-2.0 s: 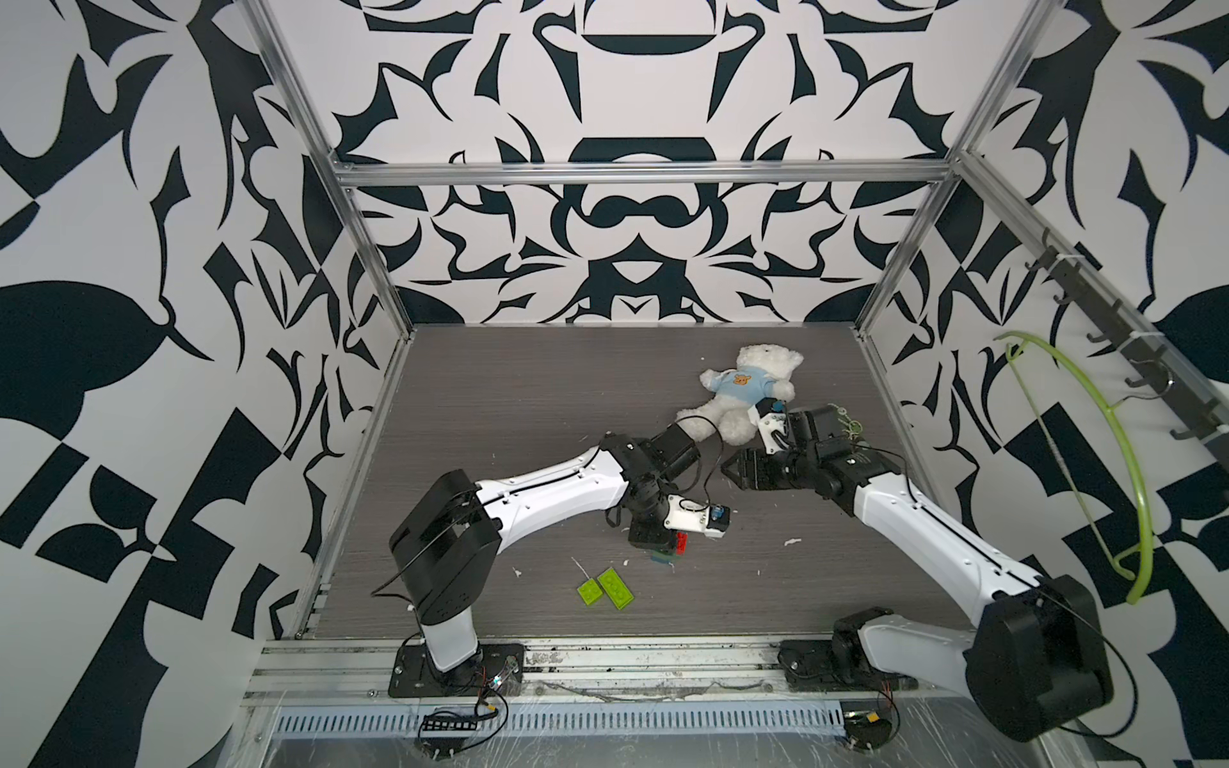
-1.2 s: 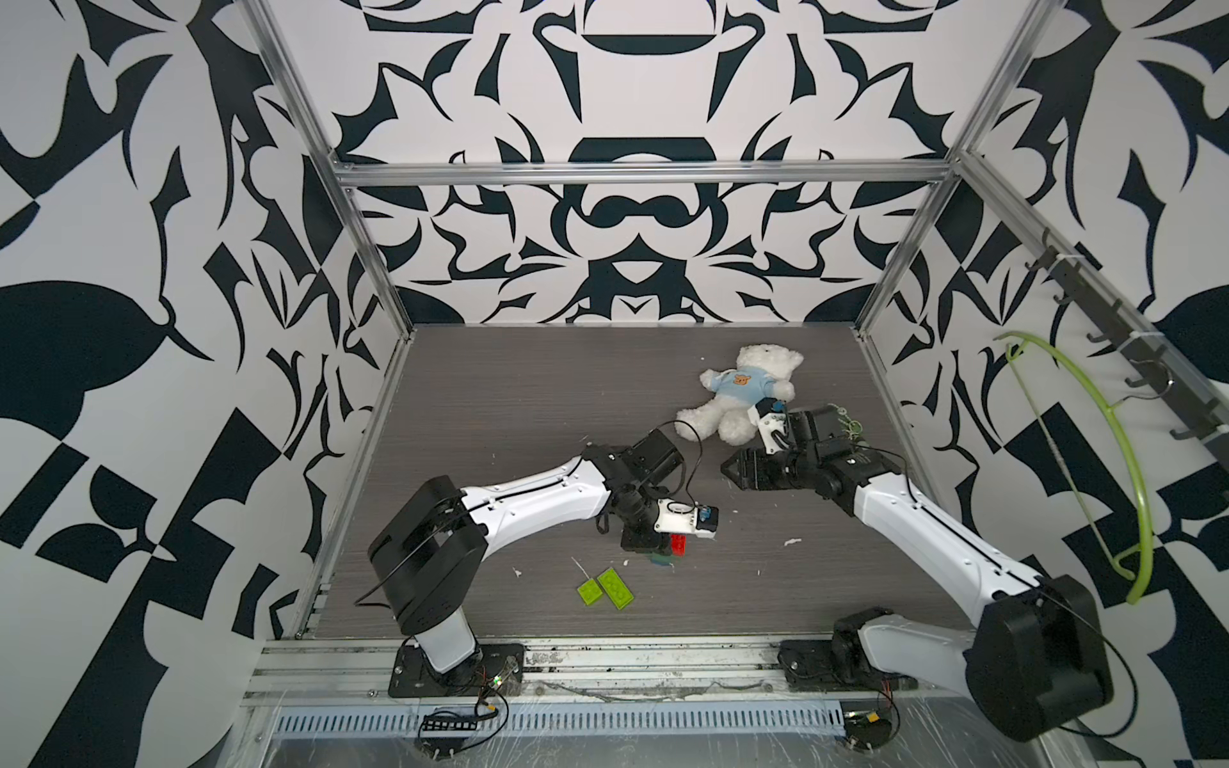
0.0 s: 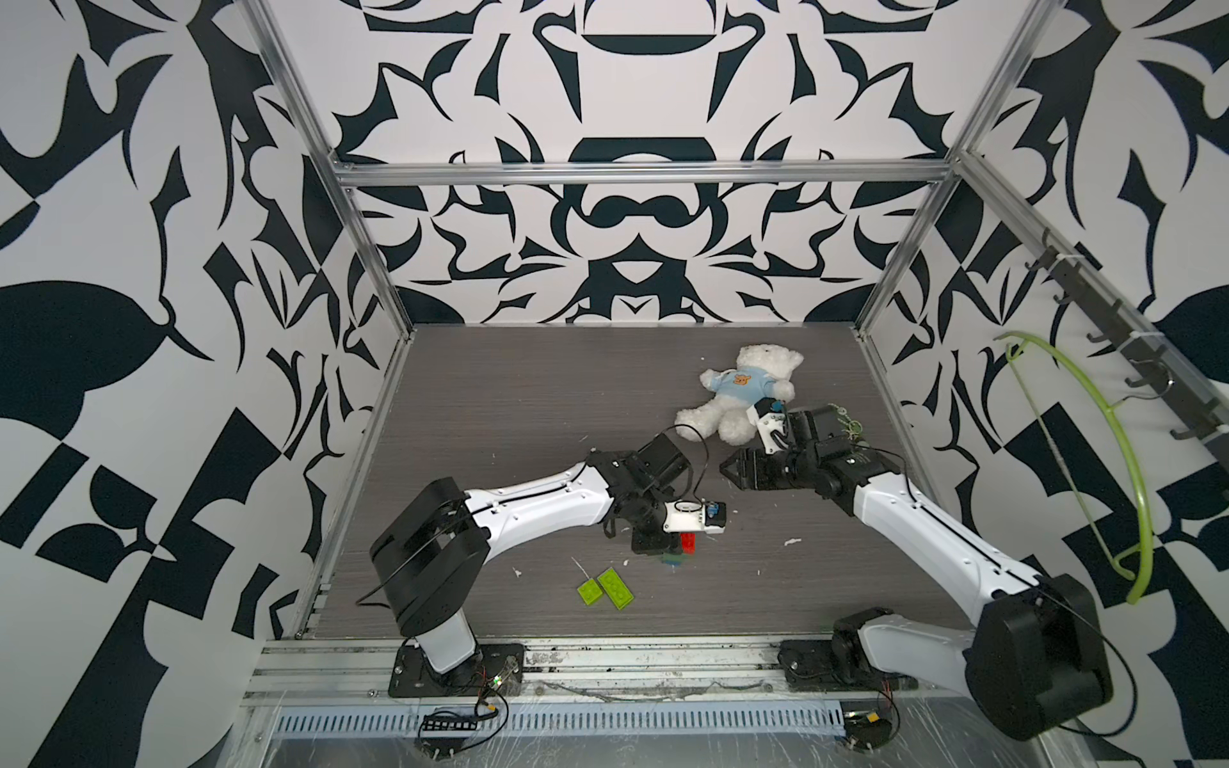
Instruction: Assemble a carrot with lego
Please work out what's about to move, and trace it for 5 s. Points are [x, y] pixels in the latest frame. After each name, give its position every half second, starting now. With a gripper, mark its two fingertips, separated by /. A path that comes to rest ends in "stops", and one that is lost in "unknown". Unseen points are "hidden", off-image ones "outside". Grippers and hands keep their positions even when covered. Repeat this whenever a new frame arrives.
left gripper: [670, 553]/[672, 532] [670, 552]/[672, 531] [670, 552]/[672, 531] [670, 551]/[672, 530] [673, 548]/[675, 527] [677, 543]/[679, 521] [681, 541]/[681, 520] [682, 541]/[682, 520] [683, 541]/[681, 518] [671, 540]/[663, 514] [616, 532]/[599, 511]
right gripper: [730, 480]/[720, 467] [730, 481]/[720, 467] [730, 481]/[720, 468] [730, 482]/[720, 468] [730, 482]/[720, 468] [730, 482]/[720, 468] [730, 482]/[720, 468] [730, 482]/[720, 468] [731, 482]/[721, 468] [715, 489]/[704, 473] [623, 523]/[605, 504]

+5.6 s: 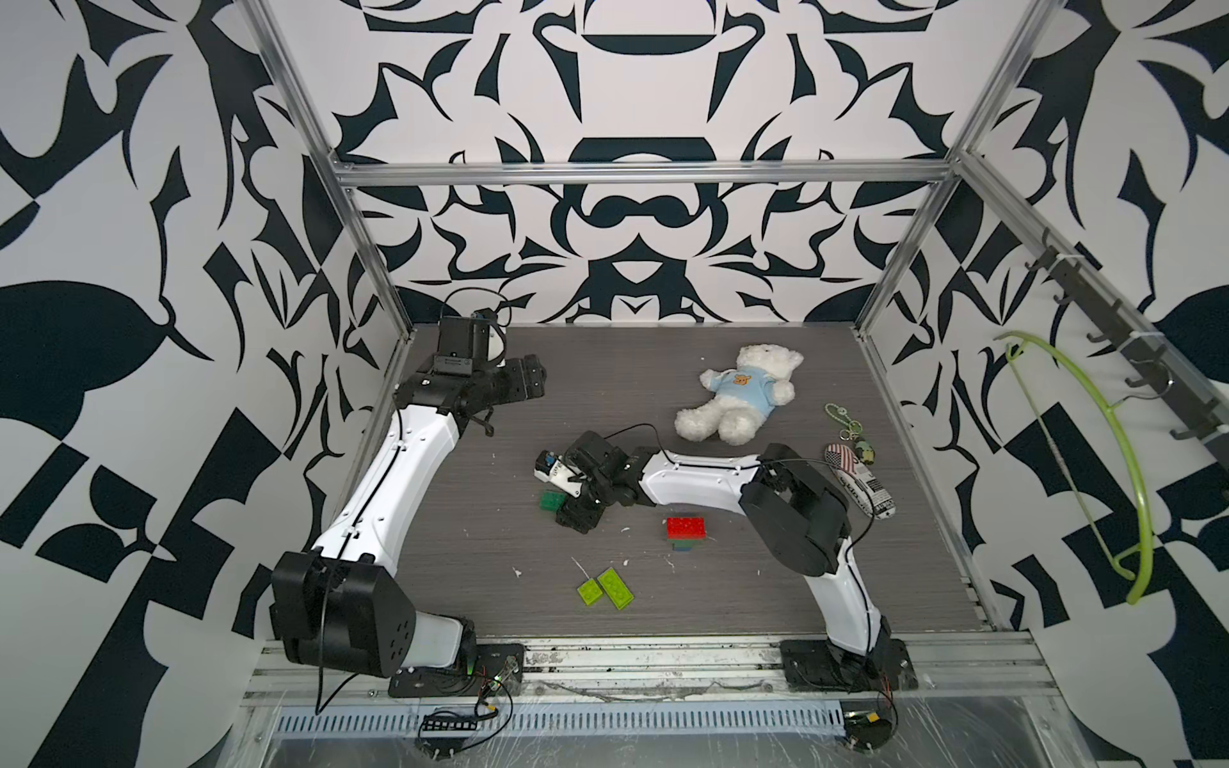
dark green lego brick: [557, 501] [562, 502] [606, 500] [664, 500] [679, 512] [683, 516] stops
left gripper: [574, 530]/[559, 503] [566, 518]/[569, 493] [608, 514]/[611, 491] [669, 515]/[670, 492] [684, 526]/[685, 503] [689, 530]/[689, 506] stops
right gripper: [574, 530]/[559, 503] [566, 518]/[569, 493] [608, 514]/[611, 491] [669, 515]/[670, 492] [684, 526]/[685, 503] [689, 530]/[689, 506] stops

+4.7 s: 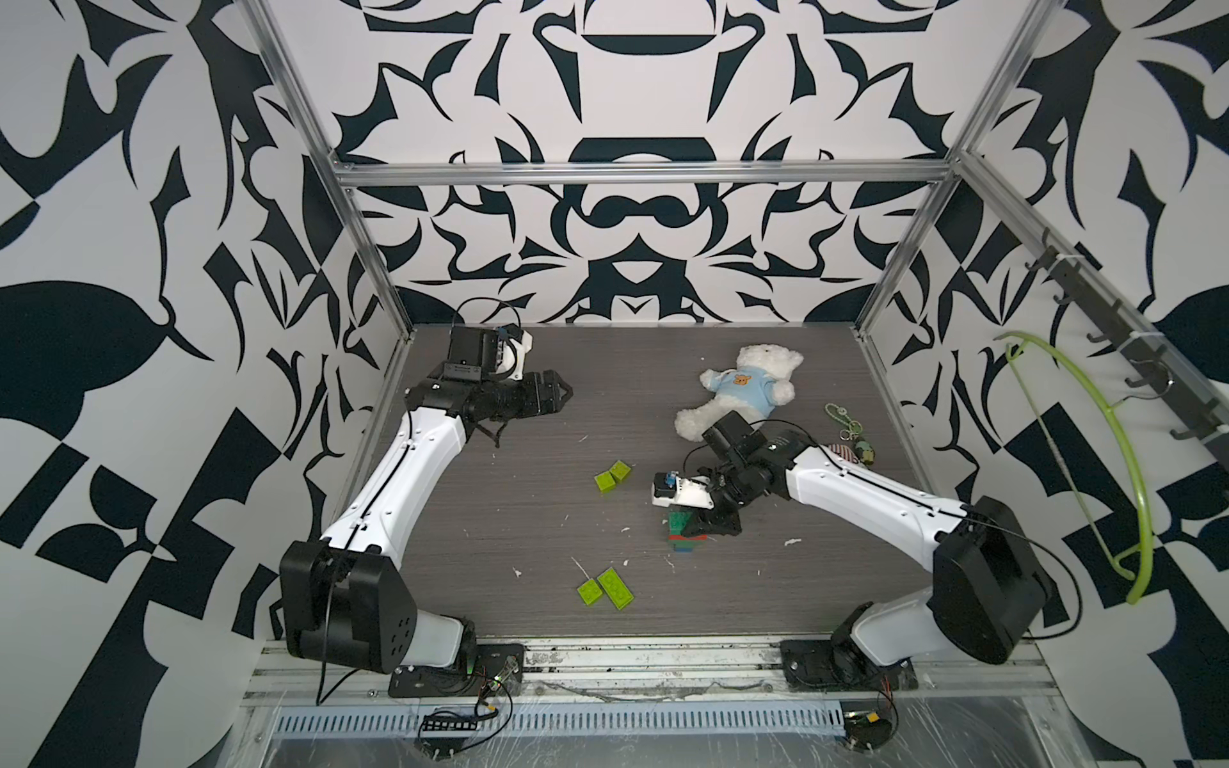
left gripper: [691, 534]/[691, 511] [691, 534]/[692, 511] [691, 534]/[693, 511] [688, 532]/[688, 509] [698, 533]/[691, 503] [687, 509]/[668, 494] [598, 500]/[611, 480] [593, 557]/[602, 533] [586, 602]/[596, 574] [574, 614]/[594, 587] [575, 615]/[597, 591]
right gripper: [691, 534]/[691, 511] [691, 534]/[692, 511] [691, 534]/[693, 511] [688, 532]/[688, 509] [699, 534]/[691, 503] [718, 504]/[690, 486] [733, 471]/[713, 442] stops

